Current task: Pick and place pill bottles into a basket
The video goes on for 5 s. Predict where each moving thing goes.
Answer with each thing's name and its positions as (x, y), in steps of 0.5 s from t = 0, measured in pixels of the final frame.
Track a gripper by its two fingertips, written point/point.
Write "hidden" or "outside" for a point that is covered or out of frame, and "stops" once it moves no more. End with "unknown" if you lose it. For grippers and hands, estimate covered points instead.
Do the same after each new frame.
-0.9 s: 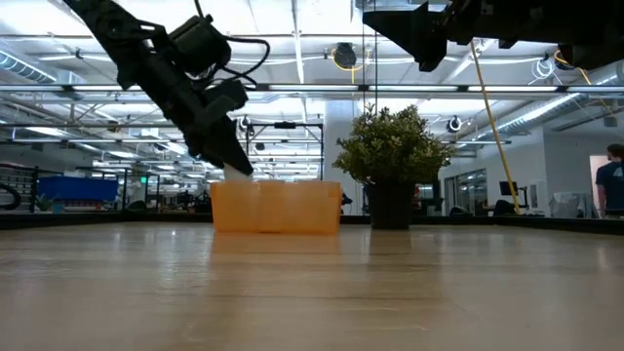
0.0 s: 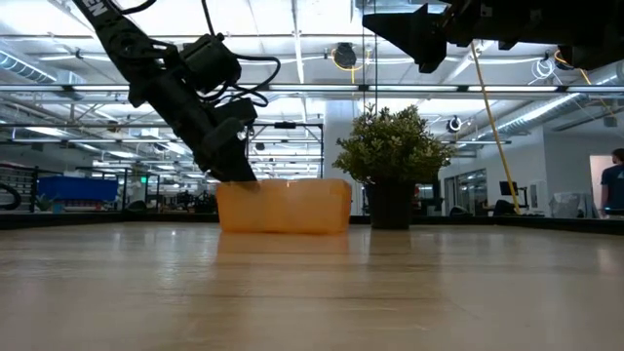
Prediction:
robot's left gripper: (256, 191)/(262, 190) (254, 136)/(258, 131) (224, 109)/(224, 108) (161, 31)/(159, 29) outside (87, 17)/(83, 15) (109, 85)/(106, 84) (115, 91)/(112, 90) stops
robot's right gripper: outside/(366, 23) outside/(365, 28) (375, 31)/(374, 33) outside outside (516, 51)/(516, 51) (507, 73)/(507, 73) (499, 89)/(499, 89) (498, 56)/(498, 56) stops

